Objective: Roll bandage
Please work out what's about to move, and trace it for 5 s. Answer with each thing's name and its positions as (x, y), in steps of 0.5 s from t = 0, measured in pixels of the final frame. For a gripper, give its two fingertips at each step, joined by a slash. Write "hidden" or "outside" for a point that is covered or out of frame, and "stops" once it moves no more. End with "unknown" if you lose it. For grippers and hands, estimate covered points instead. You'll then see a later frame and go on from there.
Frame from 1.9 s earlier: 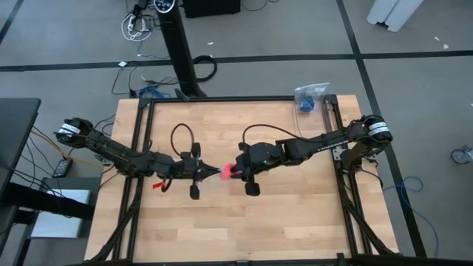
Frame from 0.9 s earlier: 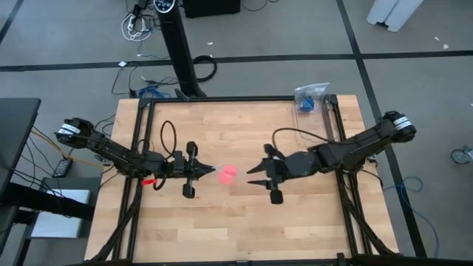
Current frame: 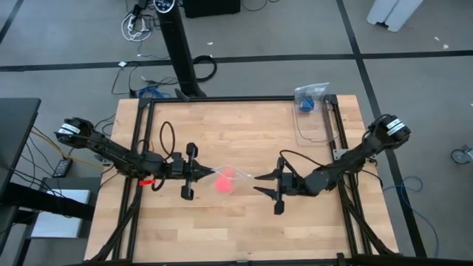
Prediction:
pink bandage roll: (223, 184) (224, 188) (224, 189) (224, 189) (227, 188) (228, 186) (229, 187) (229, 187) (237, 189) (241, 191) (241, 188)

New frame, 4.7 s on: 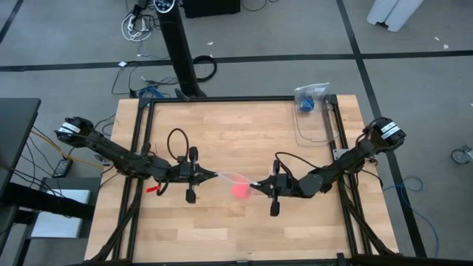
pink bandage roll: (239, 191) (242, 187) (244, 183) (241, 183) (239, 184) (239, 185) (241, 185) (248, 185) (251, 186) stops
robot's left gripper: (218, 175)/(218, 175) (218, 173)/(218, 173) (221, 167)/(222, 173) (234, 172)/(234, 181) (245, 176)/(245, 185) (245, 177)/(246, 183) (244, 179)/(244, 180) (241, 178)/(241, 179) (238, 177)/(238, 179) (232, 176)/(232, 177) (228, 176)/(228, 177)
robot's right gripper: (250, 185)/(250, 185) (252, 183)/(252, 183) (252, 180)/(252, 179) (243, 180)/(243, 180) stops

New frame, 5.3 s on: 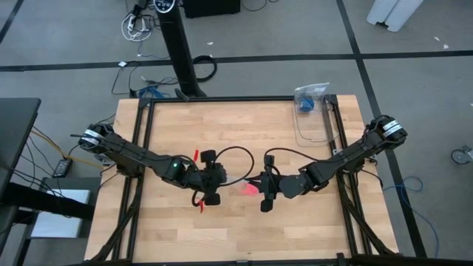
pink bandage roll: (251, 189) (248, 191) (246, 191) (244, 191) (241, 188) (234, 185) (229, 183) (228, 181) (229, 180) (235, 170) (242, 145)
clear zip bag: (242, 186) (240, 187) (239, 188) (238, 188) (236, 186) (232, 183) (228, 180) (227, 178) (228, 177) (235, 167) (245, 140)
clear plastic container: (315, 123) (315, 123) (315, 123) (315, 123) (315, 123) (315, 123) (314, 122) (292, 124) (264, 129) (253, 133) (253, 134)
zip bag with blue bandage roll: (309, 100) (309, 100) (309, 100) (309, 100) (309, 100) (309, 100) (309, 100) (282, 105) (252, 113) (244, 120) (244, 120)
robot's left gripper: (226, 175)/(226, 176) (220, 177)/(220, 178) (222, 174)/(223, 184) (230, 180)/(230, 190) (233, 179)/(233, 180) (226, 175)/(226, 175) (220, 173)/(220, 173) (220, 173)/(220, 173) (220, 173)/(220, 173) (226, 159)/(226, 159) (234, 126)/(234, 126)
robot's right gripper: (245, 182)/(245, 182) (246, 184)/(246, 184) (246, 184)/(246, 184) (245, 184)/(245, 184) (247, 184)/(247, 182) (280, 162)/(281, 157) (303, 141)/(306, 134) (292, 143)/(293, 140) (264, 156)/(264, 155) (261, 162)/(262, 155) (265, 156)/(266, 149)

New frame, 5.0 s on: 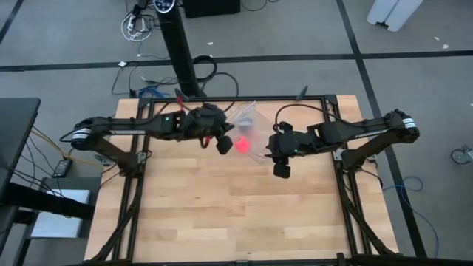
pink bandage roll: (242, 145) (246, 140) (249, 140) (251, 142) (252, 138) stops
clear zip bag: (245, 140) (249, 135) (252, 135) (253, 137) (254, 134) stops
robot's left gripper: (234, 126)/(234, 126) (244, 125)/(244, 126) (247, 128)/(248, 130) (249, 131)/(251, 137) (240, 131)/(241, 137) (226, 158)/(226, 164) (201, 162)/(201, 163) (191, 160)/(191, 161) (189, 158)/(189, 159) (187, 149)/(187, 150) (186, 147)/(186, 147)
robot's right gripper: (265, 156)/(266, 149) (268, 154)/(269, 147) (270, 156)/(270, 150) (268, 152)/(268, 151) (266, 133)/(266, 133) (251, 128)/(251, 128) (266, 150)/(266, 149) (285, 150)/(285, 150) (290, 151)/(290, 151) (295, 149)/(295, 149) (295, 147)/(295, 147)

